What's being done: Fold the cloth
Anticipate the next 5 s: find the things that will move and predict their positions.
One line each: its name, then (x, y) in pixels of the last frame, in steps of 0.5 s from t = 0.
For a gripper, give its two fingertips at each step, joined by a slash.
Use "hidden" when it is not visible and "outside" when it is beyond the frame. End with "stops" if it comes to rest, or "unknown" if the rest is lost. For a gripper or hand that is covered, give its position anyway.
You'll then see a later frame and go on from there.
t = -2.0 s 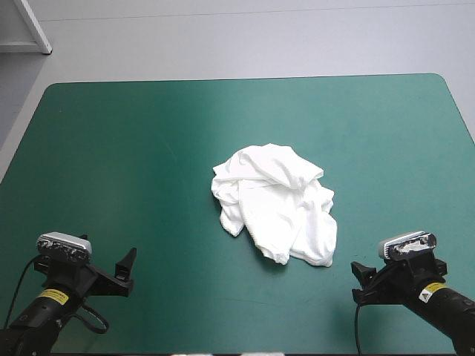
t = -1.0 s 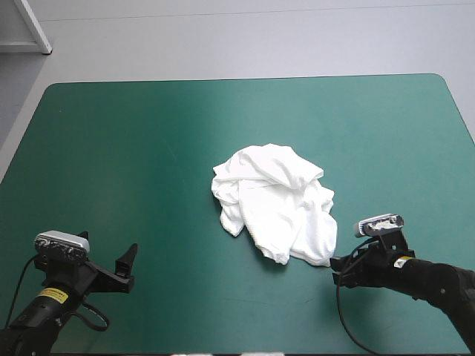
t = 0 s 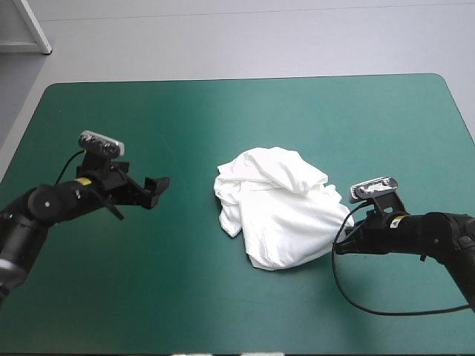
white T-shirt: (278, 206) (294, 218) (300, 225) (305, 223) (311, 220) (329, 215) (351, 198) (355, 204) (377, 205) (386, 206) (391, 205)
left gripper: (128, 163)/(168, 179) (213, 162)/(238, 177) (240, 169)/(265, 181) (251, 156)/(268, 165) (257, 137)/(266, 143) (258, 104)/(260, 107) (235, 51)/(239, 55) (253, 142)/(276, 172) (304, 215)/(316, 235) (334, 260)/(345, 283) (358, 258)/(367, 273)
right gripper: (345, 231)/(348, 228) (362, 241)/(366, 239) (366, 247)/(370, 245) (373, 231)/(377, 229) (381, 209)/(384, 206) (391, 173)/(394, 171) (385, 118)/(389, 116) (397, 124)/(402, 122) (447, 129)/(451, 127) (454, 129)/(459, 127) (455, 129)/(459, 127)

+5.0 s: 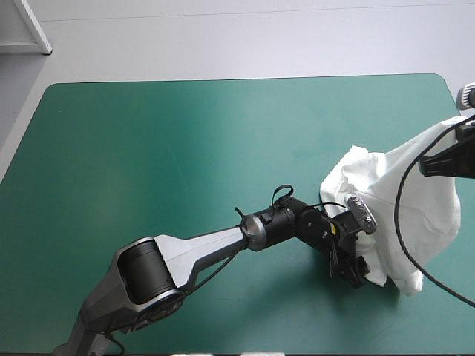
white T-shirt: (392, 205) (389, 196) (350, 163) (277, 112) (253, 122) (259, 157) (258, 150) (255, 142) stops
left gripper: (360, 257)/(368, 272) (346, 230)/(348, 234) (258, 163)/(260, 167) (101, 66)/(105, 70) outside (53, 67)/(59, 69) (96, 83)/(100, 85) (130, 95)/(134, 97) (143, 97)/(151, 98) (131, 87)/(156, 91) (120, 88)/(156, 96)
right gripper: (455, 129)/(459, 127) (450, 116)/(455, 114) (446, 79)/(451, 77) (454, 39)/(459, 37) outside (416, 52)/(421, 49) (370, 54)/(375, 52) (331, 56)/(335, 54) (312, 64)/(323, 63) (315, 68)/(340, 66) (323, 106)/(350, 108)

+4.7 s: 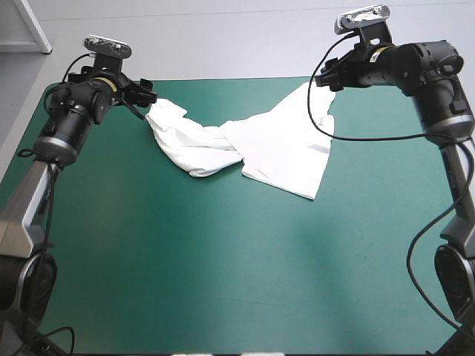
white T-shirt: (254, 139) (254, 139) (254, 139) (254, 139) (253, 139) (252, 139) (250, 139) (242, 136) (224, 127) (210, 123) (196, 126)
left gripper: (113, 76)/(151, 84) (126, 98)/(161, 107) (182, 144)/(209, 153) (178, 166)/(202, 177) (178, 165)/(190, 170) (177, 163)/(181, 165) (176, 162)/(180, 163) (169, 140)/(174, 141) (131, 79)/(135, 81) (27, 18)/(32, 21) outside
right gripper: (325, 64)/(358, 61) (321, 146)/(343, 151) (322, 156)/(344, 161) (321, 165)/(342, 170) (303, 175)/(321, 182) (291, 187)/(305, 193) (289, 194)/(298, 197) (292, 167)/(297, 167) (315, 89)/(320, 88) (381, 10)/(386, 7) outside

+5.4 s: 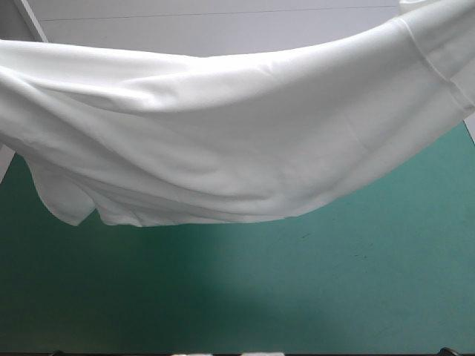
white T-shirt: (219, 126) (225, 167) (228, 177) (226, 175) stops
left gripper: outside (107, 76)/(112, 79) (123, 95)/(127, 97) (129, 108)/(142, 110) (121, 106)/(148, 111) (122, 127)/(157, 134) (138, 183)/(173, 191) (146, 223)/(182, 227) (151, 239)/(176, 239) (160, 243)/(165, 244) (160, 243)/(165, 245)
right gripper: outside (324, 31)/(328, 30) (305, 66)/(310, 64) (297, 91)/(307, 94) (307, 93)/(322, 102) (317, 109)/(336, 123) (328, 145)/(345, 160) (325, 140)/(341, 156) (325, 124)/(339, 143) (329, 113)/(339, 134) (319, 108)/(328, 126)

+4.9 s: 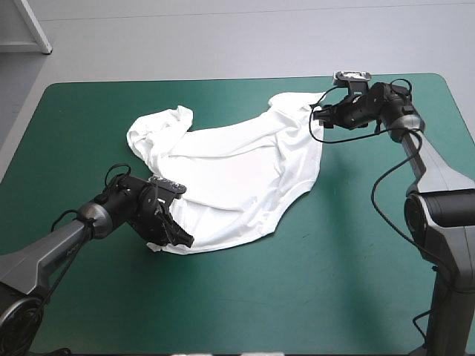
white T-shirt: (226, 173) (226, 173) (226, 172) (230, 145) (227, 91) (215, 134) (255, 180) (252, 183) (247, 184) (243, 185) (243, 185)
left gripper: (160, 243)/(165, 245) (160, 243)/(165, 245) (160, 242)/(165, 244) (149, 172)/(154, 174) (19, 13)/(25, 16) outside (56, 19)/(62, 22) (88, 37)/(103, 40) (120, 56)/(144, 60) (152, 75)/(185, 79) (83, 60)/(126, 67)
right gripper: (321, 108)/(329, 126) (313, 108)/(322, 127) (306, 128)/(310, 134) (319, 76)/(323, 78) outside outside outside outside outside (302, 53)/(309, 73) (323, 51)/(331, 78)

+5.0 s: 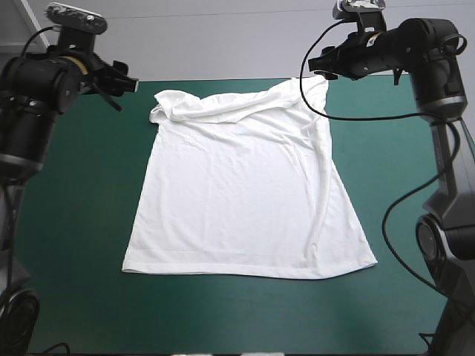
white T-shirt: (243, 185) (243, 185) (243, 185) (243, 185) (243, 185) (243, 177) (242, 155) (241, 132) (243, 113) (241, 114) (227, 156)
left gripper: (83, 59)/(126, 67) (66, 114)/(110, 121) (98, 215)/(137, 215) (115, 256)/(148, 248) (131, 264)/(149, 258) (137, 246)/(142, 247) (134, 195)/(139, 197) (131, 145)/(137, 146) outside outside outside
right gripper: (323, 50)/(331, 78) (349, 135)/(359, 164) (362, 198)/(375, 229) (370, 219)/(383, 249) (363, 228)/(374, 252) (349, 221)/(358, 235) (347, 171)/(353, 180) (344, 122)/(349, 126) outside outside outside

